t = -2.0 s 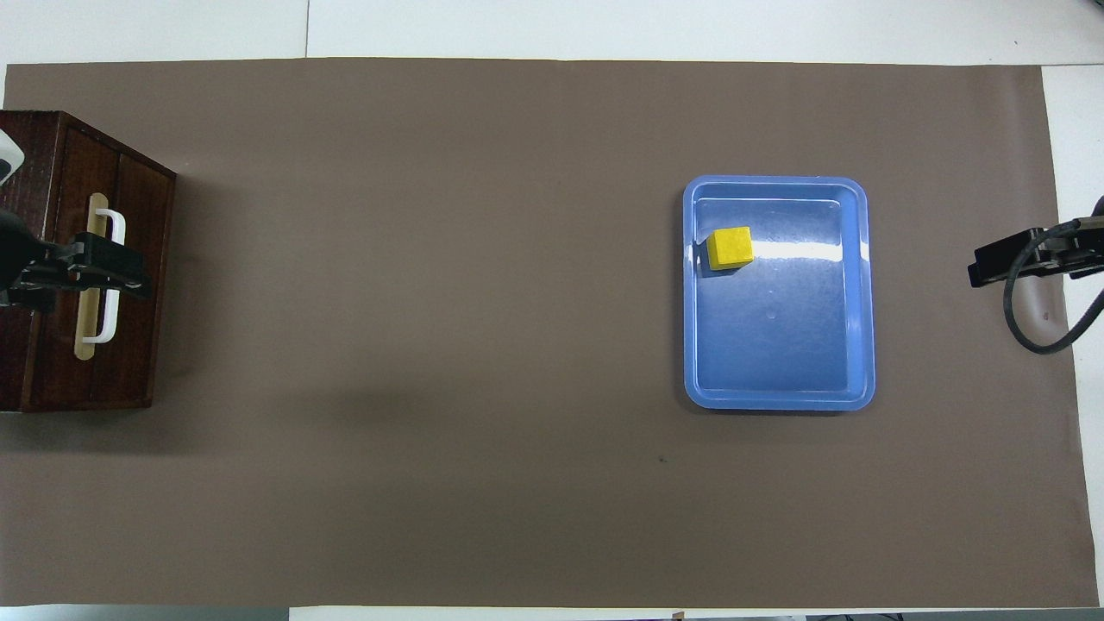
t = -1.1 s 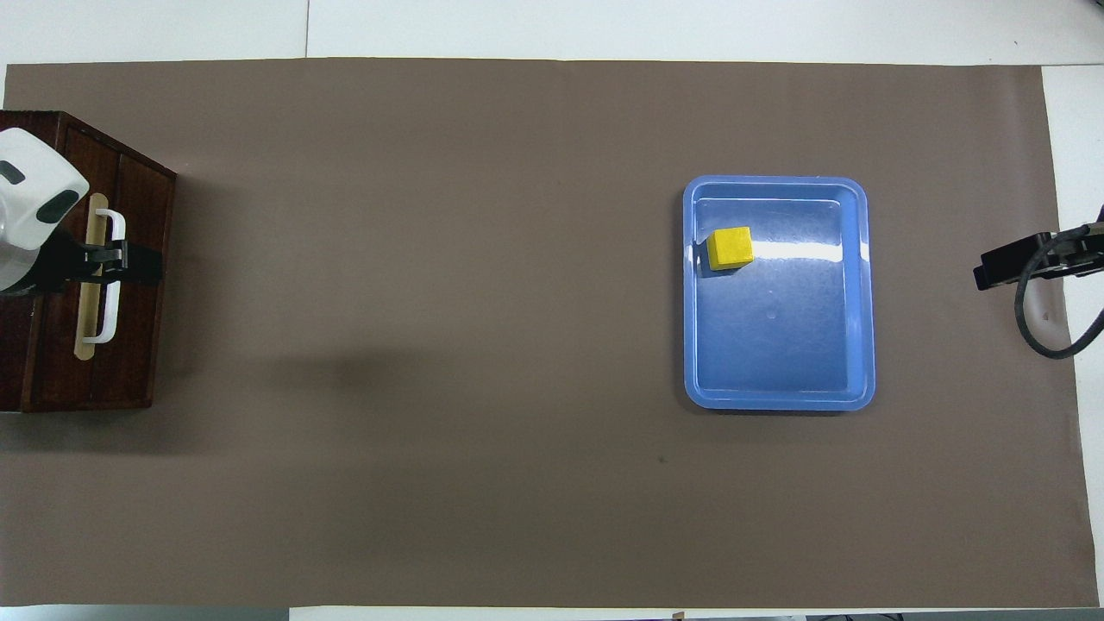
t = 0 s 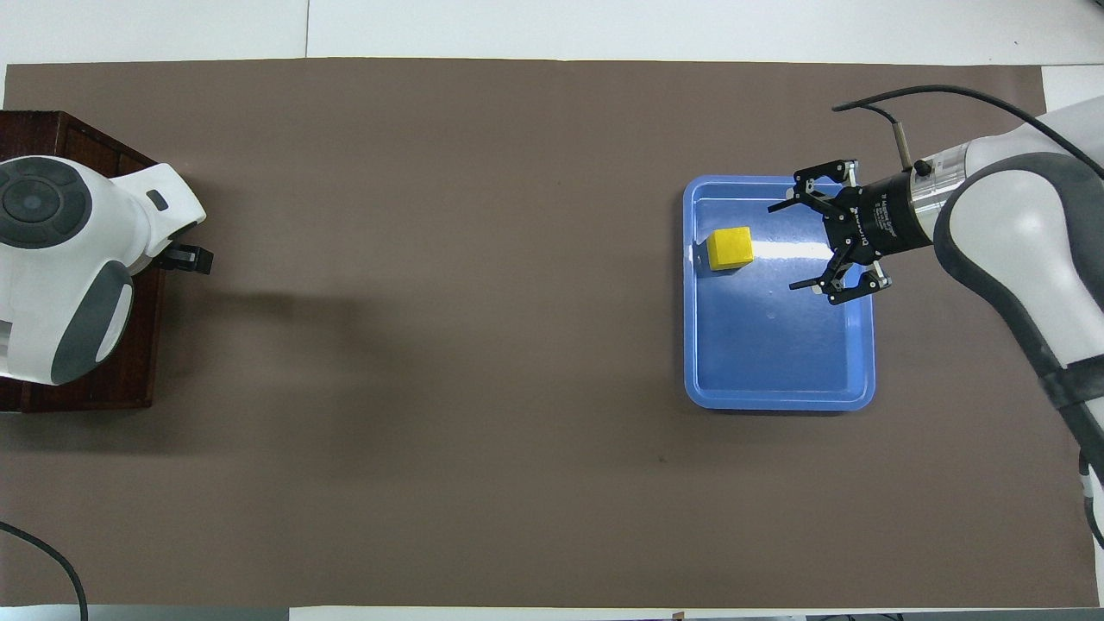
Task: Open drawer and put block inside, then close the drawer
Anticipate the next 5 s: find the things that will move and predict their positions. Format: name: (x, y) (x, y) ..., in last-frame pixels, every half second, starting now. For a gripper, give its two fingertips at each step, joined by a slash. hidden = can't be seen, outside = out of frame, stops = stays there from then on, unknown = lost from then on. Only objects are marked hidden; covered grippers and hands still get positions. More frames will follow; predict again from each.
yellow block: (730, 248) (730, 248) (730, 248) (730, 248) (730, 248) (730, 248) (730, 244) (670, 218) (602, 188) (478, 204) (461, 216)
wooden drawer with white handle: (52, 271) (52, 271) (123, 269) (133, 269) stops
robot's left gripper: (189, 260)/(110, 245) (191, 264)/(114, 249) (297, 252)/(225, 253) (305, 252)/(233, 256) (288, 234)/(208, 244) (287, 229)/(210, 270) (305, 226)/(259, 298) (303, 228)/(284, 310) (266, 221)/(265, 304) (375, 243)/(396, 313) (382, 204)/(411, 275)
robot's right gripper: (792, 281)/(772, 211) (766, 275)/(755, 209) (757, 257)/(745, 195) (750, 261)/(738, 203) (745, 268)/(732, 210) (740, 269)/(727, 215) (730, 260)/(722, 226) (726, 225)/(720, 187) (599, 210)/(594, 165) (475, 232)/(472, 185) (461, 239)/(460, 192)

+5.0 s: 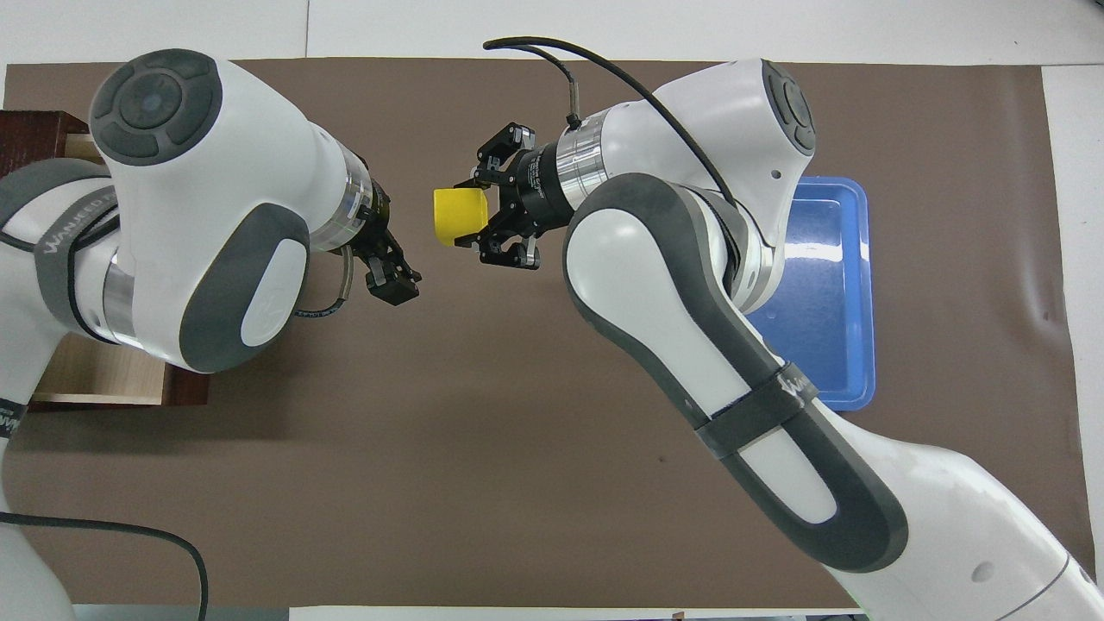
yellow block: (461, 216) (459, 216) (460, 219) (461, 222) (440, 228) (278, 229) (111, 230) (122, 262) (140, 282) stops
robot's left gripper: (382, 204)/(411, 275) (427, 192)/(445, 269) (443, 194)/(456, 268) (444, 201)/(453, 254) (441, 204)/(450, 257) (255, 205)/(263, 257) (59, 199)/(65, 252) (104, 239)/(102, 284) (123, 257)/(118, 299) (155, 235)/(134, 311) (216, 249)/(200, 319)
robot's right gripper: (461, 239)/(460, 192) (461, 239)/(460, 192) (462, 243)/(461, 197) (463, 249)/(461, 203) (464, 250)/(463, 198) (473, 246)/(473, 166) (603, 197)/(607, 116) (786, 225)/(760, 143) (934, 253)/(862, 201) (1090, 258)/(992, 254) outside/(1006, 283)

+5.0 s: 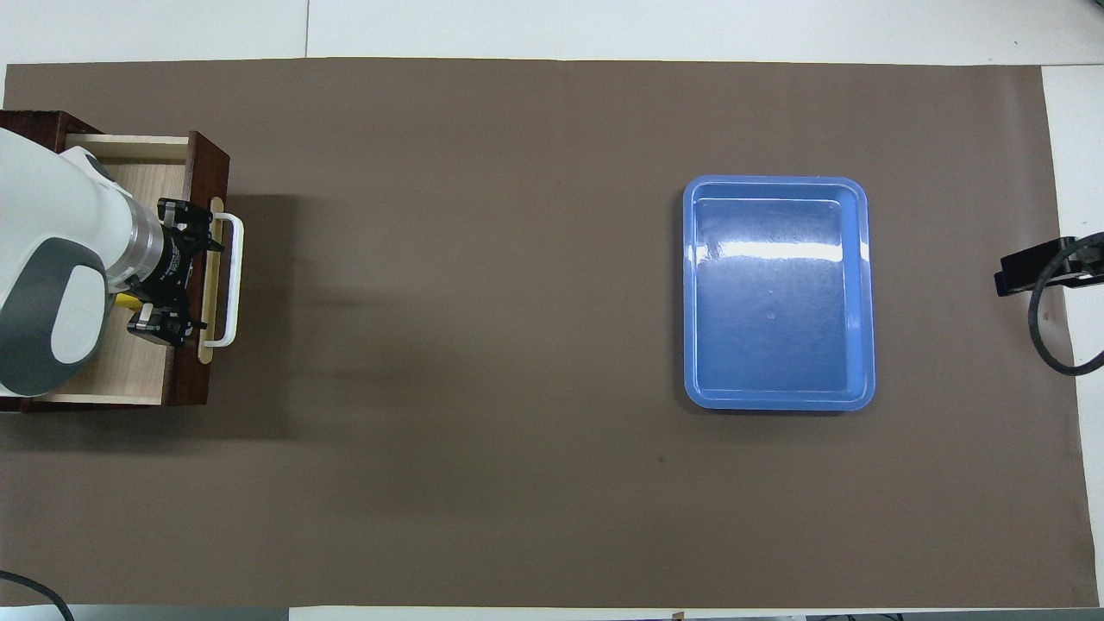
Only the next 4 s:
yellow block: (140, 285) (107, 285) hidden hidden hidden hidden hidden hidden hidden
wooden drawer with white handle: (133, 269) (110, 269) (71, 271) (55, 271) stops
robot's left gripper: (216, 249)/(200, 319) (190, 246)/(176, 316) (110, 246)/(95, 316) (88, 249)/(71, 319) (89, 252)/(47, 321) (127, 313)/(34, 350) (157, 311)/(65, 332) (142, 297)/(49, 316) (171, 305)/(81, 319)

